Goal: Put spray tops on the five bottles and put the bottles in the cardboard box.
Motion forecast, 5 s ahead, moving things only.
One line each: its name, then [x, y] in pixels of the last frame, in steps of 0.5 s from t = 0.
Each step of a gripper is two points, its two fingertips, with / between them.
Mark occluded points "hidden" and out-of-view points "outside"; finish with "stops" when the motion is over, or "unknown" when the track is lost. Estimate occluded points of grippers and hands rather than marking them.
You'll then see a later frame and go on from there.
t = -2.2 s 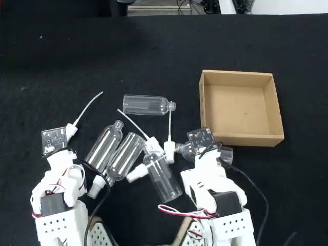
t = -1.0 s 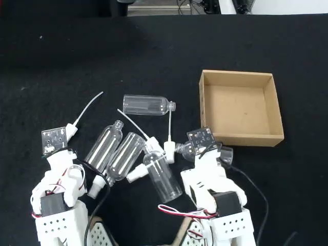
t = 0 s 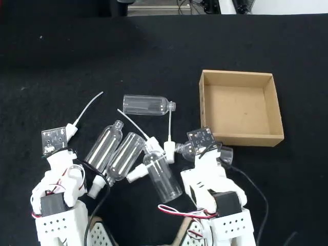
clear plastic bottle: [162, 175] [162, 175] [162, 175] [162, 175] [162, 175] [161, 175] [159, 173] [166, 149] [175, 119] [172, 129] [172, 129]
white spray top: [147, 167] [147, 167] [147, 167] [147, 167] [147, 167] [146, 168] [142, 171] stops
left gripper: [65, 165]/[71, 164] [67, 164]/[72, 164] [68, 164]/[74, 165] [68, 164]/[74, 165] [68, 164]/[74, 165] [68, 164]/[74, 165] [68, 164]/[74, 165] [58, 149]/[71, 148] [45, 131]/[67, 128] [55, 125]/[79, 133] [59, 128]/[77, 137]
right gripper: [195, 167]/[201, 165] [202, 157]/[217, 146] [196, 150]/[220, 130] [151, 156]/[180, 133] [148, 174]/[176, 152] [146, 184]/[172, 162] [149, 182]/[168, 166] [158, 161]/[178, 146] [169, 135]/[191, 120] [164, 145]/[186, 130] [164, 145]/[186, 130]

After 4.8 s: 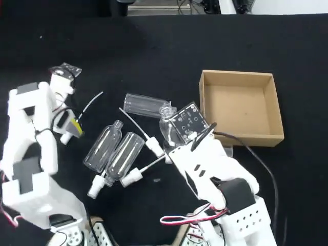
white spray top: [77, 122] [75, 119] [39, 134] [32, 151] [30, 155] [29, 154] [29, 152] [25, 151] [25, 152] [30, 157] [73, 112]
left gripper: [58, 126]/[82, 136] [60, 131]/[71, 138] [22, 145]/[28, 154] [10, 158]/[18, 164] [8, 157]/[22, 157] [10, 157]/[26, 154] [14, 159]/[29, 152] [10, 155]/[26, 147] [8, 153]/[19, 140] [13, 153]/[24, 145] [59, 99]/[72, 94]
right gripper: [164, 145]/[186, 130] [164, 145]/[186, 130] [163, 145]/[185, 130] [163, 145]/[185, 130] [163, 145]/[185, 130] [163, 145]/[185, 130] [163, 145]/[185, 130] [163, 145]/[185, 130] [163, 145]/[185, 130] [163, 145]/[185, 130] [162, 138]/[186, 125]

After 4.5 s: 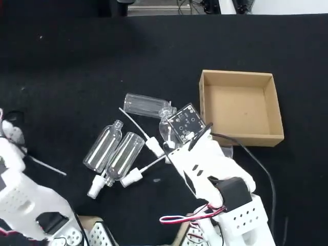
clear plastic bottle: [171, 130] [172, 128] [173, 125] stops
white spray top: [30, 157] [73, 112] [116, 66] [153, 32] [166, 44] [168, 44] [157, 34] [156, 43] [158, 49] [165, 78] [168, 105]
left gripper: [13, 153]/[24, 145] [59, 99]/[72, 94] [106, 46]/[121, 43] [145, 5]/[163, 5] [158, 17]/[178, 19] [160, 17]/[181, 19] [145, 7]/[167, 8] [143, 16]/[166, 17] [146, 24]/[168, 25] [157, 58]/[178, 61] [148, 71]/[198, 89]
right gripper: [163, 145]/[185, 130] [162, 138]/[186, 125] [160, 131]/[186, 119] [158, 126]/[187, 115] stops

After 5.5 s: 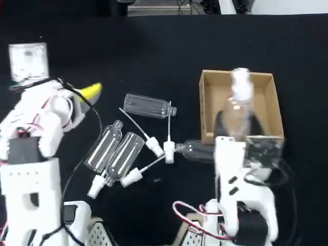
clear plastic bottle: [237, 119] [322, 107] hidden hidden hidden hidden hidden hidden hidden hidden hidden
left gripper: [51, 80]/[101, 84] [71, 106]/[116, 105] [75, 115]/[120, 113] [77, 118]/[121, 116] [77, 118]/[121, 116] [77, 118]/[121, 116] [78, 120]/[121, 118] stops
right gripper: [220, 112]/[253, 113] [305, 107]/[327, 116] outside outside outside outside outside outside outside outside outside

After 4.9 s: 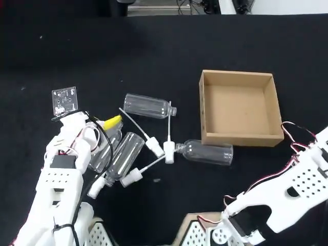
clear plastic bottle: hidden hidden hidden [295, 57] [232, 59] [229, 67] [224, 76] [218, 80] stops
white spray top: hidden hidden hidden [303, 38] [234, 40] [231, 47] [226, 59] [219, 62] [218, 64] stops
right gripper: outside outside outside [278, 46]/[309, 52] [216, 46]/[245, 48] [215, 53]/[242, 55] [211, 63]/[237, 65] [206, 65]/[230, 67] [204, 66]/[229, 68] stops

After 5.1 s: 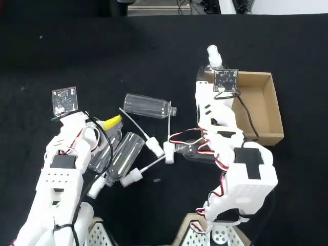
white spray top: [216, 65] [220, 72] stops
white spray top: [141, 171] [141, 171] [141, 171] [141, 171] [141, 171] [141, 171] [142, 171] [142, 172] [145, 181] [146, 183] [146, 186]
left gripper: [78, 121]/[121, 116] [78, 121]/[121, 116] [78, 121]/[121, 116] [78, 121]/[121, 116] [78, 121]/[121, 116] [77, 121]/[120, 116] [74, 120]/[118, 115] [68, 120]/[111, 114] stops
right gripper: [201, 67]/[229, 70] [202, 68]/[232, 71] [202, 71]/[235, 74] [208, 85]/[243, 85] [213, 99]/[251, 95] [199, 130]/[228, 112] [184, 161]/[201, 129] [188, 170]/[200, 137] [189, 176]/[199, 140] [188, 177]/[201, 139] [191, 183]/[206, 141]

